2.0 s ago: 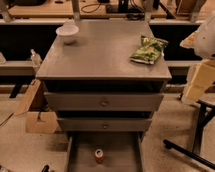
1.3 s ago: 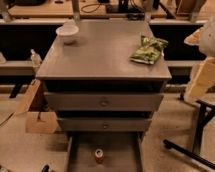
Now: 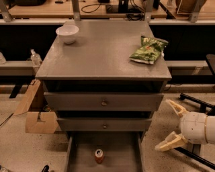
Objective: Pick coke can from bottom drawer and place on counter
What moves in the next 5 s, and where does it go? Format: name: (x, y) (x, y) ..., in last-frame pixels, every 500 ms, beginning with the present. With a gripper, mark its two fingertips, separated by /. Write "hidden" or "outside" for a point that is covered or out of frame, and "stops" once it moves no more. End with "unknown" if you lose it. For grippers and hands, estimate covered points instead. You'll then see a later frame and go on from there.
robot gripper: (166, 100)/(156, 148) (165, 99)/(155, 147) (160, 104)/(150, 149) (147, 117)/(137, 161) (131, 131)/(123, 170) (124, 132)/(117, 170) (116, 134)/(111, 169) (107, 136)/(103, 170) (100, 139)/(96, 170) (97, 142)/(94, 169) (94, 146)/(92, 163)

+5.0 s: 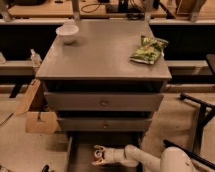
red coke can: (98, 157) (102, 154) (106, 151) (110, 143) (117, 122) (118, 112) (121, 104) (125, 75) (119, 59) (107, 51) (95, 43)
robot gripper: (94, 146)/(92, 163) (96, 144)/(96, 160) (99, 142)/(99, 158) (102, 133)/(104, 148) (109, 110)/(109, 126) (110, 99)/(110, 115) (113, 91)/(112, 107) (116, 59)/(115, 75) (110, 43)/(108, 58) (100, 36)/(97, 49) (89, 30)/(85, 39)

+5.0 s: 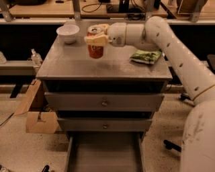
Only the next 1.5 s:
red coke can: (95, 43) (90, 49) stops
robot gripper: (89, 30)/(85, 39) (84, 36)/(80, 46) (83, 35)/(79, 46) (82, 35)/(78, 46)

